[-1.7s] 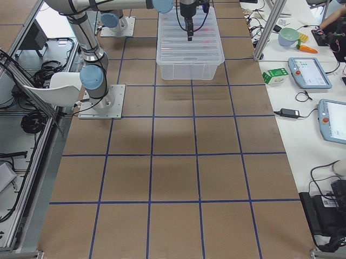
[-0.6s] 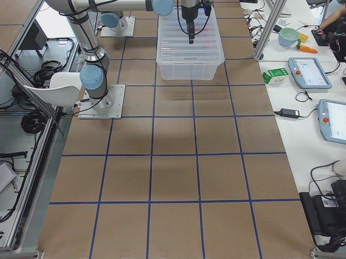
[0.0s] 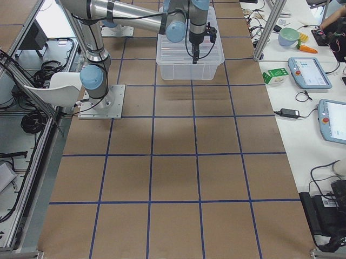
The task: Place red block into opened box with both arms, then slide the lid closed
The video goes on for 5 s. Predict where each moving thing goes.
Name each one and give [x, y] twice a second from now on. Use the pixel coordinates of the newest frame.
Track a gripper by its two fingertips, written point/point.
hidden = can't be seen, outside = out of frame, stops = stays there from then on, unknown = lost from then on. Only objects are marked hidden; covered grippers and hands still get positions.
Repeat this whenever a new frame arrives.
clear plastic box lid: [190, 34] [190, 35] [190, 36] [190, 40] [189, 46] [189, 52] [189, 55] stops
robot's left gripper: outside outside outside outside outside outside [190, 2]/[187, 7] [190, 8]/[188, 13] [190, 11]/[188, 16] stops
robot's right gripper: [194, 52]/[195, 63] [194, 59]/[196, 70] [196, 63]/[197, 74] [198, 71]/[200, 82] [198, 79]/[200, 91] [197, 86]/[200, 98] [196, 89]/[200, 101] [195, 91]/[200, 104] [196, 91]/[200, 103] [197, 80]/[202, 92] [191, 63]/[196, 76]

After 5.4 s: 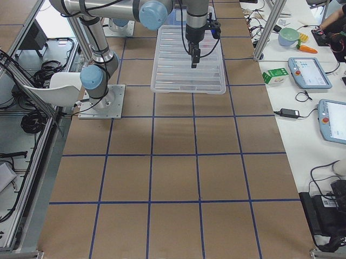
robot's left gripper: [195, 2]/[194, 4] outside outside [190, 10]/[191, 13] [188, 22]/[188, 24] [186, 27]/[186, 30] [186, 31]/[186, 34] [186, 34]/[186, 36] [187, 29]/[187, 36] [192, 20]/[192, 26] [193, 4]/[193, 10]
robot's right gripper: [191, 55]/[194, 68] [194, 38]/[194, 49] [195, 34]/[194, 45] [195, 34]/[195, 45] [195, 34]/[195, 45] [195, 34]/[195, 45] [195, 34]/[195, 45] [195, 34]/[194, 45] [194, 34]/[194, 45] [195, 35]/[195, 46] [195, 39]/[197, 51]

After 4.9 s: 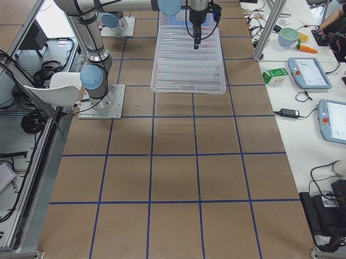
clear plastic box lid: [189, 57] [189, 57] [189, 57] [189, 57] [189, 56] [189, 55] [190, 51] [190, 43] [190, 38] [190, 35] [190, 35]
robot's left gripper: [193, 7]/[194, 14] outside outside outside stops
robot's right gripper: [195, 37]/[196, 48] [195, 52]/[199, 65] [190, 76]/[193, 91] [187, 92]/[189, 107] [185, 98]/[187, 113] [186, 97]/[186, 111] [189, 88]/[189, 101] [191, 78]/[191, 90] [193, 71]/[193, 83] [194, 66]/[196, 77] [196, 64]/[198, 75]

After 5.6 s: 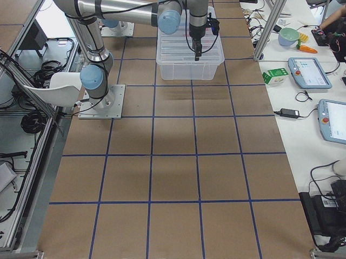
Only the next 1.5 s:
robot's right gripper: [194, 48]/[197, 59] [189, 38]/[190, 49] [188, 29]/[188, 41] [187, 30]/[188, 41]

